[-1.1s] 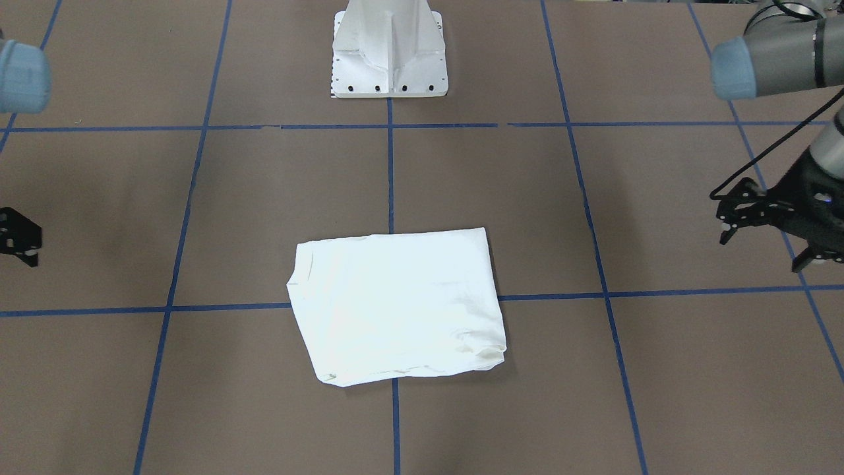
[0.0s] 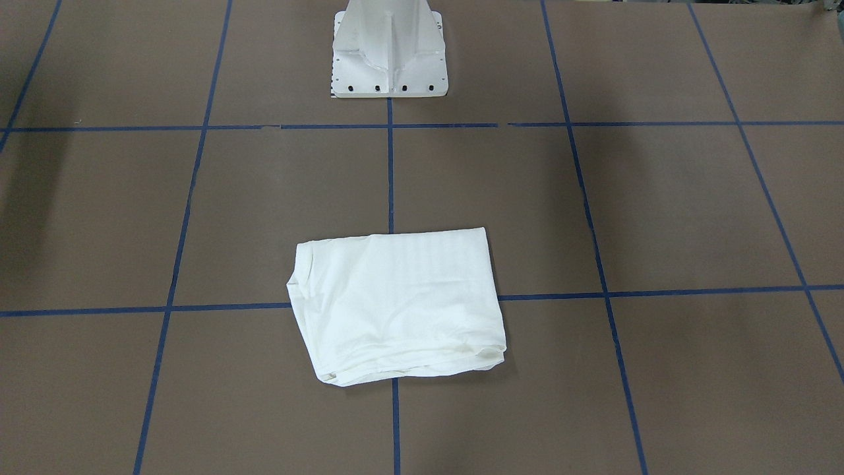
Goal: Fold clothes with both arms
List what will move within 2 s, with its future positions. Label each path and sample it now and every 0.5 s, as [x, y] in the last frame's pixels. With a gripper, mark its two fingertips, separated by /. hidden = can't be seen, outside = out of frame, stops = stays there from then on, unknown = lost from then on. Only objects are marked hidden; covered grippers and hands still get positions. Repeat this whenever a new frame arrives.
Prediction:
robot's left gripper: outside outside/[843, 151] stops

